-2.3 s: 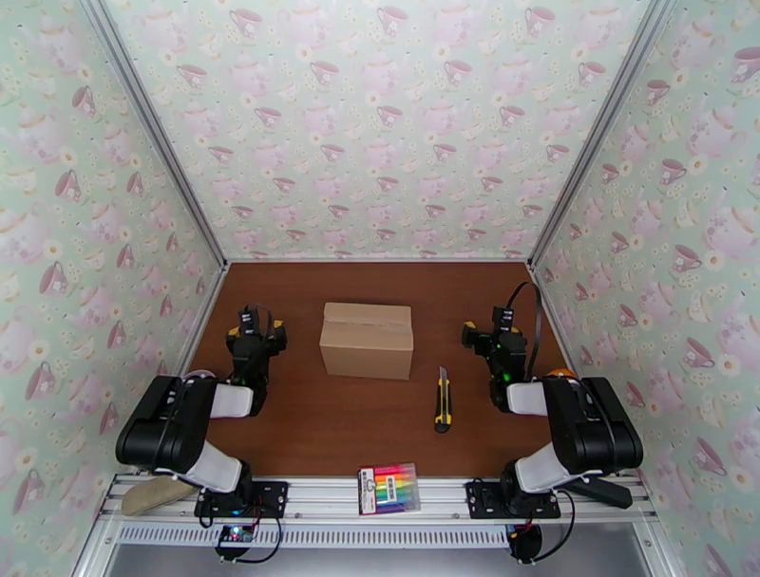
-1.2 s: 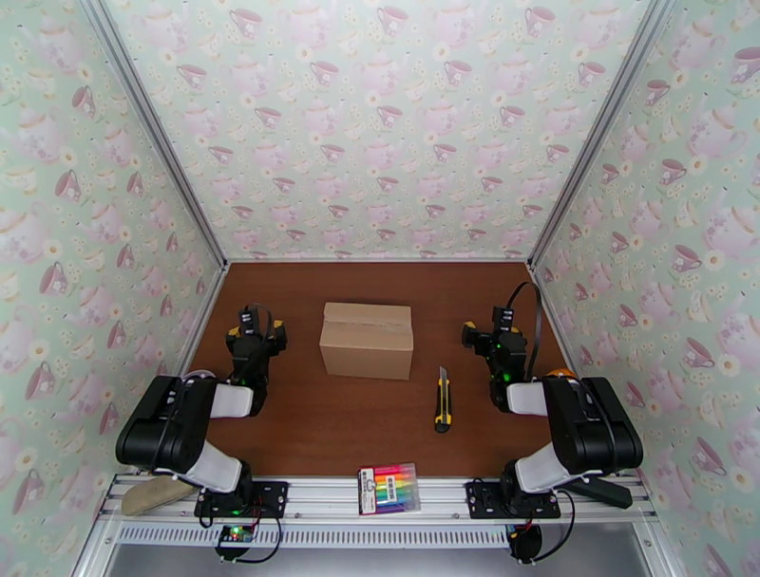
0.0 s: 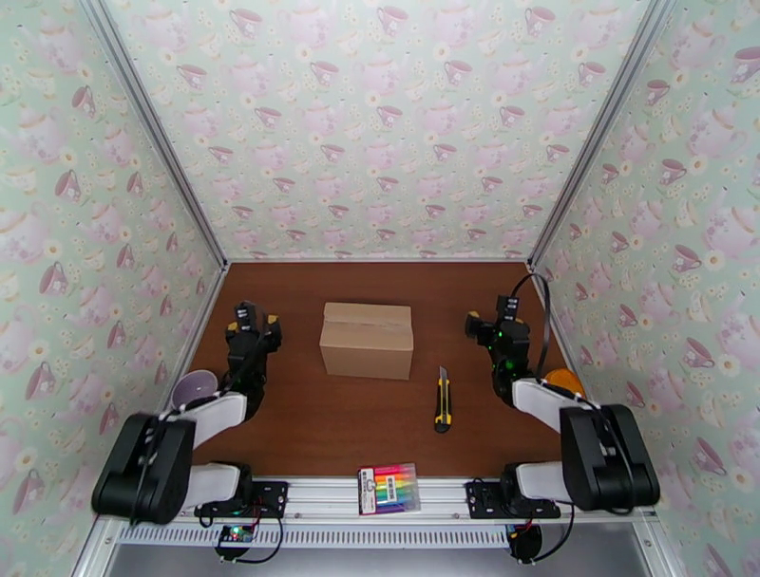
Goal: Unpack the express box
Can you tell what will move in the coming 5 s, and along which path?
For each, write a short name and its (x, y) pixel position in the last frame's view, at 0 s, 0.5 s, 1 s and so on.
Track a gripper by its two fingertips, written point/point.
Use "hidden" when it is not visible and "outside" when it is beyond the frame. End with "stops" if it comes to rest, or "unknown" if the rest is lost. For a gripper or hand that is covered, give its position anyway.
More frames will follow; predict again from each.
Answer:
yellow and black utility knife: (443, 401) (443, 401) (443, 401) (443, 401) (443, 401) (443, 401) (443, 401) (444, 381) (442, 344) (436, 323) (428, 316)
left gripper: (232, 324)/(273, 317) (248, 328)/(288, 326) (265, 332)/(303, 335) (274, 332)/(312, 337) (277, 331)/(313, 336) (277, 331)/(313, 336) (278, 330)/(314, 334) (290, 323)/(325, 330) (330, 307)/(362, 316) (363, 296)/(392, 306) (383, 292)/(408, 304)
right gripper: (473, 313)/(519, 321) (457, 337)/(500, 344) (441, 360)/(480, 367) (423, 394)/(458, 399) (426, 404)/(458, 406) (435, 405)/(451, 406) (435, 405)/(451, 406) (437, 385)/(452, 386) (436, 348)/(451, 348) (430, 329)/(446, 327) (423, 322)/(438, 319)

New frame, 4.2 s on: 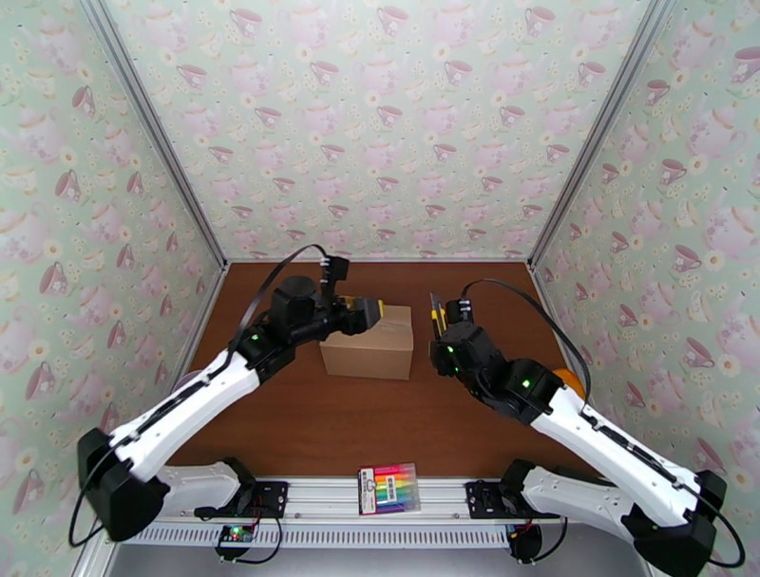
yellow and black utility knife: (441, 328) (433, 320) (425, 313) (422, 309) (422, 307) (420, 304) (415, 303) (409, 305) stops
left gripper: (351, 298)/(382, 307) (371, 295)/(399, 305) (391, 291)/(415, 303) (400, 290)/(423, 301) (402, 289)/(424, 299) (408, 287)/(425, 295) (407, 286)/(420, 292) (402, 286)/(412, 290) stops
right gripper: (435, 332)/(450, 331) (427, 326)/(443, 324) (420, 320)/(435, 316) (417, 316)/(433, 312) (417, 315)/(434, 311) (411, 315)/(438, 308) (406, 316)/(436, 309) (401, 319)/(430, 310) (398, 320)/(427, 310) (402, 318)/(423, 311) (404, 317)/(420, 311)

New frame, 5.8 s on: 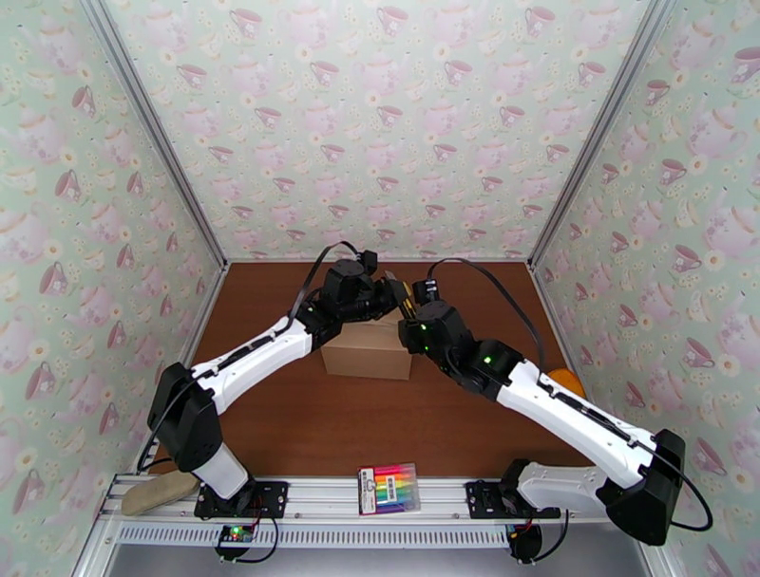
yellow and black utility knife: (406, 305) (410, 304) (419, 309) (418, 299) (417, 290) (416, 286) (416, 301) (429, 309) (435, 327) (432, 355) (427, 369)
left gripper: (399, 286)/(407, 290) (391, 278)/(404, 283) (373, 283)/(398, 291) (358, 308)/(378, 317) (344, 333)/(359, 343) (332, 352)/(342, 362) (327, 341)/(335, 349) (324, 335)/(331, 341) (325, 327)/(333, 332) (330, 316)/(337, 321) (340, 298)/(347, 302)
right gripper: (405, 317)/(419, 311) (407, 316)/(422, 311) (416, 319)/(430, 316) (414, 309)/(428, 306) (412, 299)/(426, 296) (411, 294)/(424, 292) (412, 310)/(426, 308) (424, 319)/(438, 316) (432, 338)/(445, 333) (430, 366)/(444, 361) (426, 379)/(439, 373)

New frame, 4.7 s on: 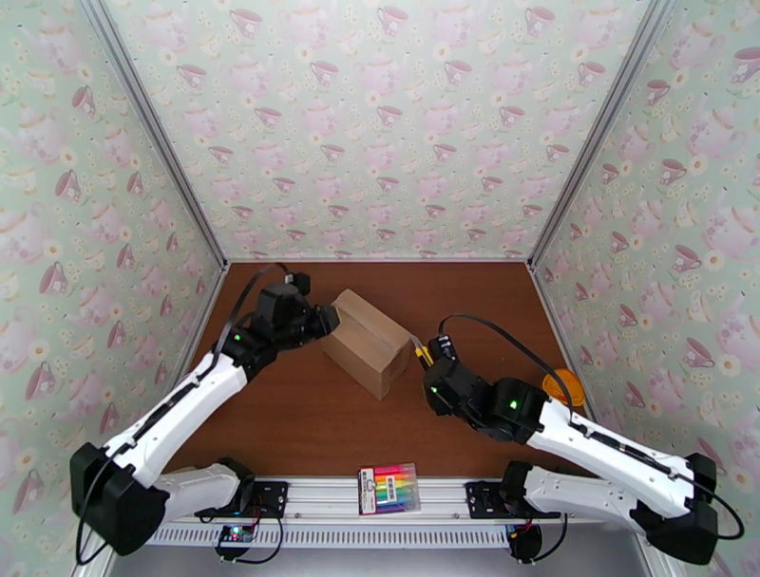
yellow and black utility knife: (431, 367) (426, 369) (423, 370) (420, 372) (420, 372) (419, 372) (419, 371) stops
left gripper: (331, 311)/(338, 316) (344, 293)/(351, 298) stops
right gripper: (430, 378)/(443, 372) (425, 380)/(438, 374) (422, 380)/(435, 374) (419, 382)/(432, 376) (419, 382)/(432, 376) (418, 382)/(431, 376) (417, 381)/(431, 375) stops

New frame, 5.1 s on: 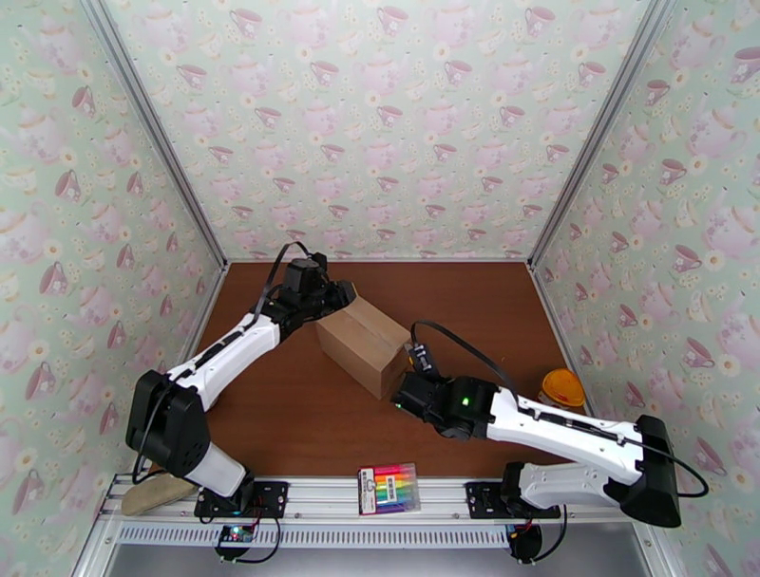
yellow and black utility knife: (414, 367) (413, 366) (413, 366) (410, 365) (410, 364) (410, 364) (409, 364) (407, 363) (406, 362) stops
left gripper: (349, 290)/(356, 294) (331, 267)/(337, 273) (334, 283)/(340, 287) (343, 285)/(350, 289) (346, 276)/(354, 281) (349, 265)/(356, 270) (354, 298)/(361, 303) (359, 330)/(367, 337) (365, 363)/(372, 370) (368, 356)/(375, 363) (369, 353)/(376, 360)

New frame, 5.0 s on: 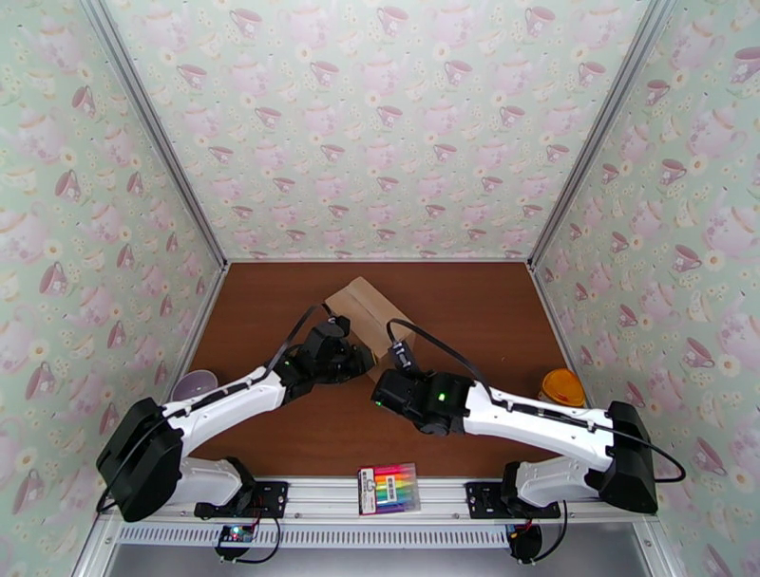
yellow and black utility knife: (400, 361) (394, 363) (386, 367) (385, 367) (385, 367) (385, 368) (385, 368) (388, 368) (400, 372) (406, 373) (412, 373)
left gripper: (369, 353)/(376, 360) (368, 353)/(375, 360) (369, 350)/(376, 357) (369, 351)/(376, 358) (371, 343)/(377, 350) (373, 330)/(379, 336) (375, 316)/(381, 322) (370, 310)/(376, 316) (368, 310)/(374, 316) (365, 309)/(370, 315) (355, 304)/(361, 310)
right gripper: (399, 373)/(412, 367) (393, 375)/(406, 369) (385, 379)/(398, 373) (384, 379)/(397, 373) (384, 379)/(397, 373) (384, 379)/(397, 373) (384, 380)/(397, 374) (387, 380)/(400, 374) (399, 383)/(412, 378) (405, 385)/(418, 379) (411, 385)/(424, 379)

